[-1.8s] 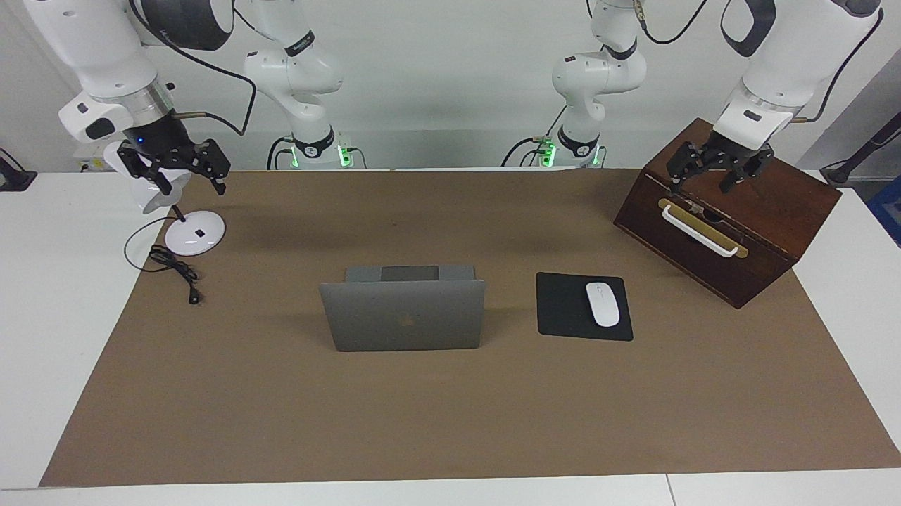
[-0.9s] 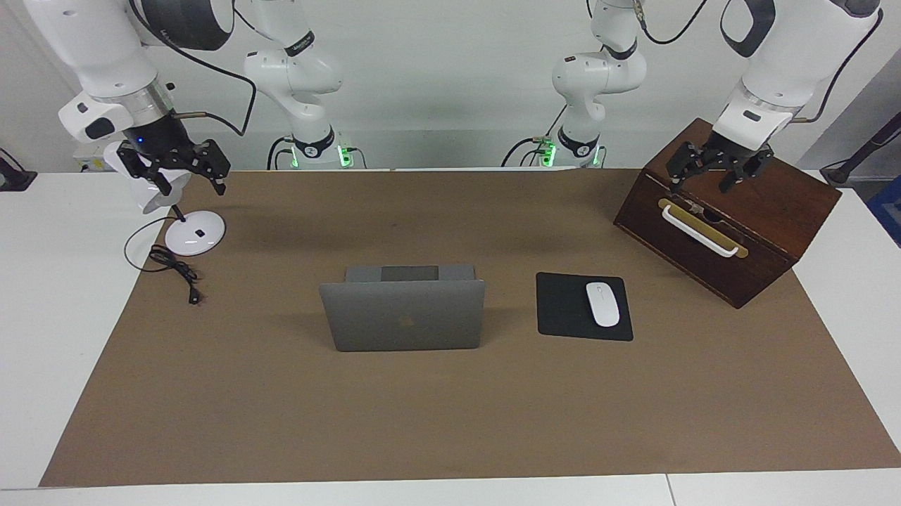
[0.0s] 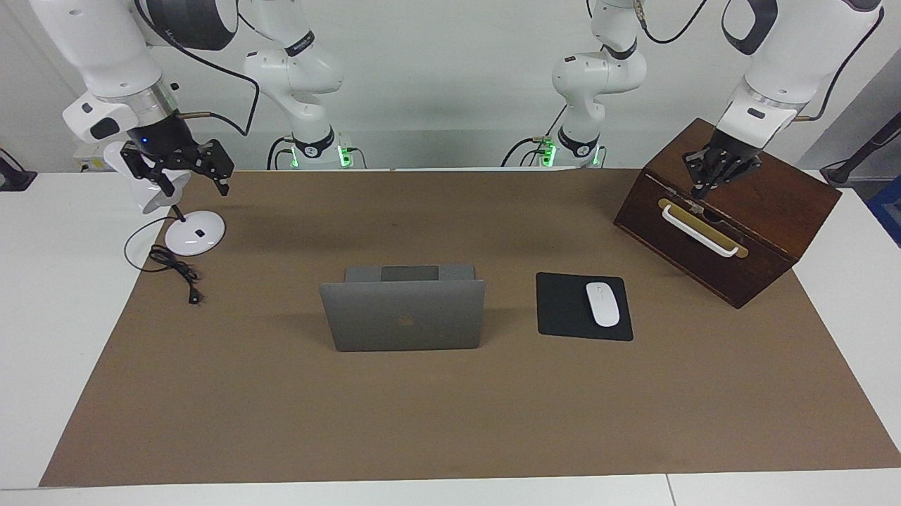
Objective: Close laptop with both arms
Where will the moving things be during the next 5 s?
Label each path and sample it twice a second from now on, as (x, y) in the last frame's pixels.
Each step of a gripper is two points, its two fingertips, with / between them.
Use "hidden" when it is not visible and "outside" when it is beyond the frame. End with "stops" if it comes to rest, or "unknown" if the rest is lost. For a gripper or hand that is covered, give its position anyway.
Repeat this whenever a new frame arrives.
robot's left gripper: (697, 194)/(700, 194) (694, 205)/(694, 205) (646, 228)/(647, 228) (586, 235)/(586, 235) (529, 233)/(530, 233) (488, 247)/(488, 247) (472, 256)/(473, 256) (466, 269)/(467, 269) stops
robot's right gripper: (173, 193)/(224, 193) (170, 193)/(221, 193) (171, 193)/(222, 193) (170, 194)/(221, 194) (171, 210)/(212, 210) (189, 262)/(189, 262) (252, 308)/(253, 308) (348, 316)/(349, 316) (398, 305)/(398, 305) stops

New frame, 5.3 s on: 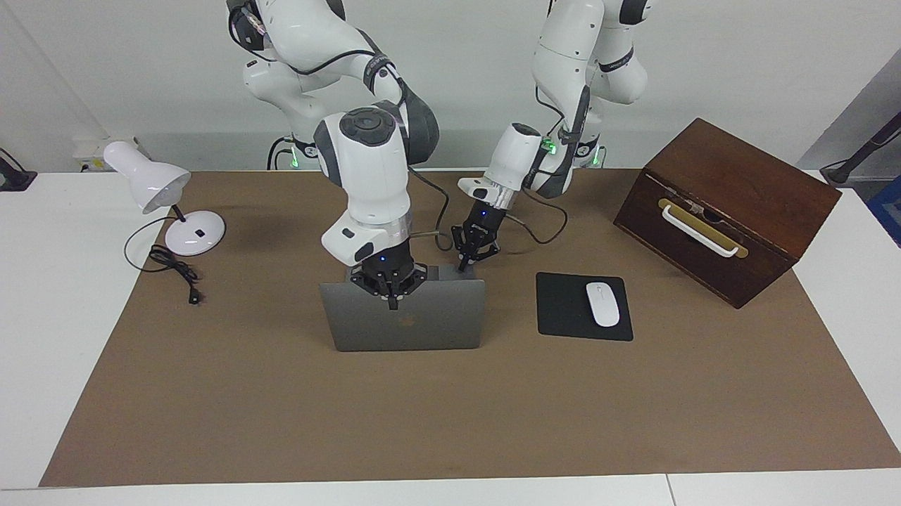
robot's left gripper: (461, 272)/(461, 272) (461, 272)/(461, 272) (461, 272)/(461, 272) (461, 272)/(461, 272) (461, 272)/(461, 272) (461, 272)/(461, 272) (461, 272)/(461, 272) (461, 272)/(462, 272) (465, 273)/(466, 273) (477, 264)/(477, 264) (491, 234)/(491, 235)
robot's right gripper: (393, 307)/(394, 307) (399, 291)/(399, 291) (392, 277)/(392, 277) (397, 283)/(397, 283) (397, 293)/(398, 293) (397, 295)/(398, 295) (397, 294)/(397, 294) (369, 273)/(370, 273) (261, 242)/(262, 242) (171, 215)/(191, 215) (139, 186)/(193, 186)

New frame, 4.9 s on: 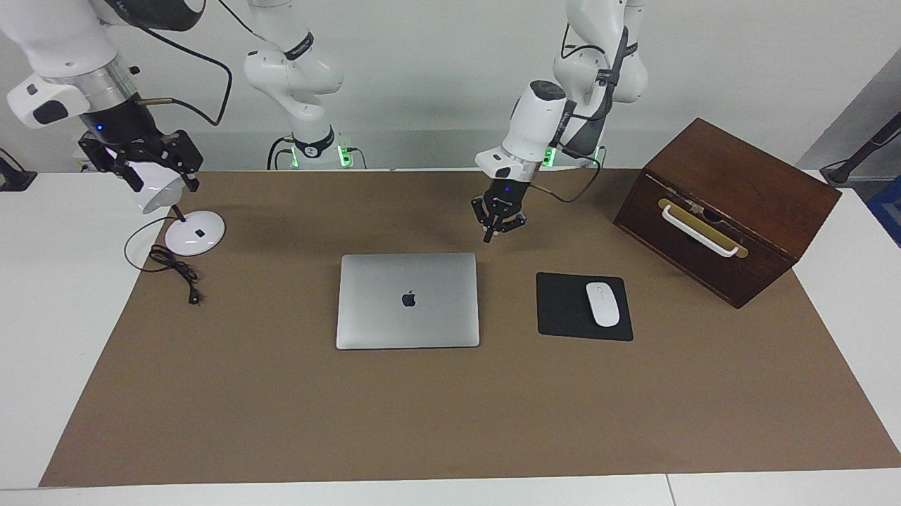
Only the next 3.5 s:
robot's left gripper: (486, 241)/(487, 241) (528, 217)/(528, 217) (582, 214)/(590, 216) (643, 206)/(687, 205) (680, 209)/(725, 206) (670, 210)/(714, 206) stops
robot's right gripper: (143, 189)/(193, 189) (161, 204)/(212, 204) (170, 202)/(221, 202) stops

